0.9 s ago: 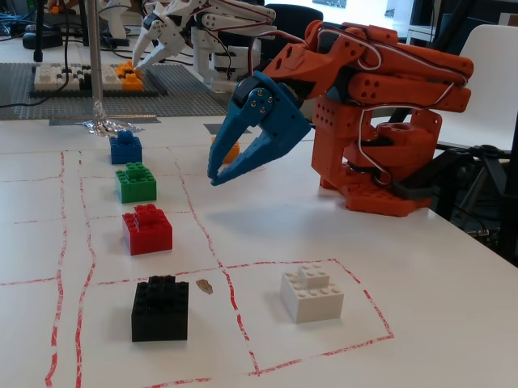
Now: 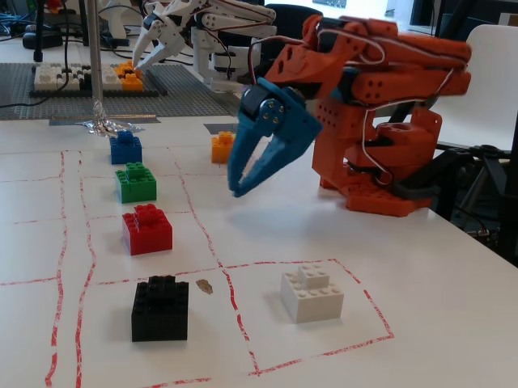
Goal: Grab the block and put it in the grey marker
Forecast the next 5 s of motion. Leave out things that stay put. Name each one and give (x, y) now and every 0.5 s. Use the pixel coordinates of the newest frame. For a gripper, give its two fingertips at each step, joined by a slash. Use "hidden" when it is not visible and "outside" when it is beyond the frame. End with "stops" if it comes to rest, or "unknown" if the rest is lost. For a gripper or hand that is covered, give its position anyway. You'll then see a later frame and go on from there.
red block: (147, 230) (147, 230) (147, 230) (147, 230) (147, 230) (147, 230) (172, 196) (214, 140) (235, 97) (228, 88) (230, 101)
blue gripper: (232, 191)/(236, 196) (198, 180)/(230, 183) (165, 170)/(224, 170) (135, 168)/(216, 166) (124, 202)/(199, 197) (112, 236)/(182, 228) (137, 216)/(197, 206) (185, 160)/(233, 150) (211, 115)/(249, 104) (207, 102)/(242, 91) (212, 114)/(242, 106)

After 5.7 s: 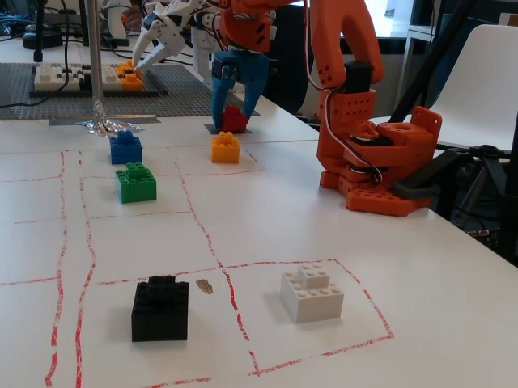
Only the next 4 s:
blue gripper: (218, 129)/(244, 126) (204, 126)/(241, 127) (219, 98)/(251, 99) (216, 94)/(232, 96) (192, 117)/(197, 121) (187, 143)/(189, 150) (215, 191)/(219, 197) (211, 182)/(213, 189) (206, 174)/(208, 181)

